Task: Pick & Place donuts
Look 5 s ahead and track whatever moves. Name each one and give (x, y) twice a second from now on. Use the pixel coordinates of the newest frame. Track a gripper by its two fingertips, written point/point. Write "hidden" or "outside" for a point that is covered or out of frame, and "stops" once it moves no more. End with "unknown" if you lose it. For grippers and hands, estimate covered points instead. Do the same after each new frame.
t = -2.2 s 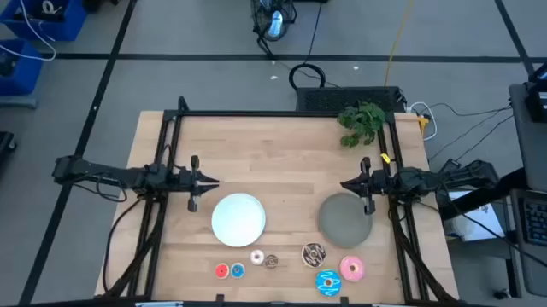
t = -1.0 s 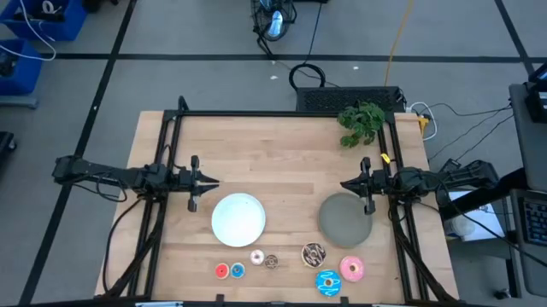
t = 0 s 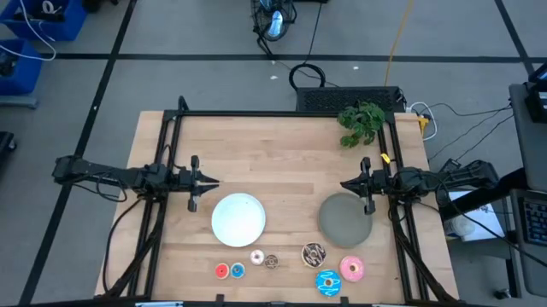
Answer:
robot's left gripper: (221, 182)/(220, 185) (221, 182)/(220, 185) (221, 182)/(220, 185) (221, 182)/(220, 185) (221, 182)/(220, 185) (221, 182)/(220, 185) (220, 178)/(220, 181) (219, 182)/(219, 184) (212, 194)/(212, 194) (211, 223)/(212, 227) (222, 255)/(222, 270)
robot's right gripper: (340, 185)/(340, 185) (340, 185)/(340, 185) (340, 185)/(340, 185) (340, 185)/(340, 185) (341, 183)/(341, 183) (342, 183)/(342, 183) (344, 180)/(344, 180) (345, 179)/(345, 179) (350, 167)/(350, 167) (343, 173)/(343, 173) (340, 180)/(340, 180)

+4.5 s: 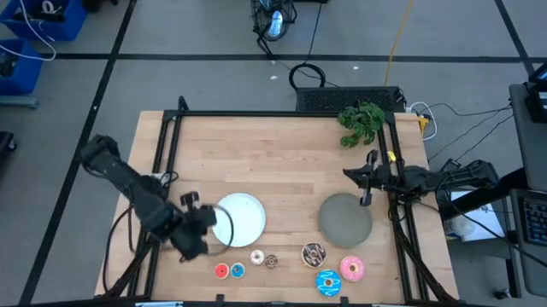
robot's left gripper: (211, 223)/(212, 227) (222, 255)/(222, 270) (221, 264)/(222, 283) (223, 263)/(225, 282) (224, 263)/(225, 280) (225, 269)/(226, 279) (227, 235)/(229, 244) (241, 204)/(241, 213) (245, 200)/(245, 208) (242, 199)/(242, 207) (237, 193)/(238, 202)

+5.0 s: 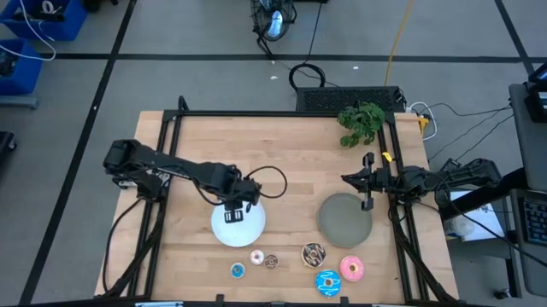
robot's left gripper: (237, 193)/(238, 202) (241, 200)/(242, 209) (242, 204)/(242, 212) (243, 203)/(243, 213) (243, 198)/(243, 216) (237, 197)/(238, 215) (240, 228)/(240, 234) (240, 263)/(240, 264) (243, 263)/(242, 265) (245, 264)/(244, 265) (247, 257)/(247, 259)

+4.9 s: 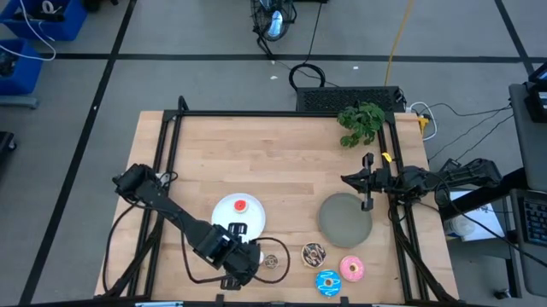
robot's left gripper: (247, 258)/(247, 260) (247, 262)/(246, 264) (249, 271)/(248, 272) (248, 269)/(246, 277) (243, 262)/(237, 281) (240, 258)/(234, 278) (242, 261)/(236, 281) (240, 266)/(237, 277) (240, 263)/(239, 273) (227, 240)/(228, 251) (226, 238)/(226, 247)

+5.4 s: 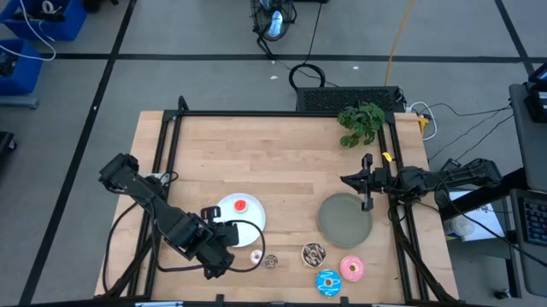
robot's left gripper: (226, 237)/(226, 247) (229, 232)/(230, 242) (229, 229)/(230, 239) (223, 224)/(225, 234) (220, 222)/(223, 231) (215, 218)/(218, 227) (216, 216)/(219, 225) (217, 215)/(220, 224) (223, 220)/(224, 229) (234, 221)/(235, 230) (230, 224)/(231, 232)

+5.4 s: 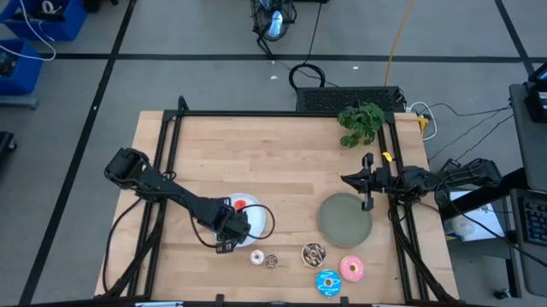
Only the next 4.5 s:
robot's left gripper: (230, 224)/(230, 233) (226, 221)/(228, 231) (226, 218)/(229, 236) (237, 223)/(239, 240) (240, 235)/(240, 236) (249, 237)/(249, 239) (249, 236)/(249, 238) (249, 236)/(248, 238) (248, 231)/(249, 233) (251, 228)/(252, 230)

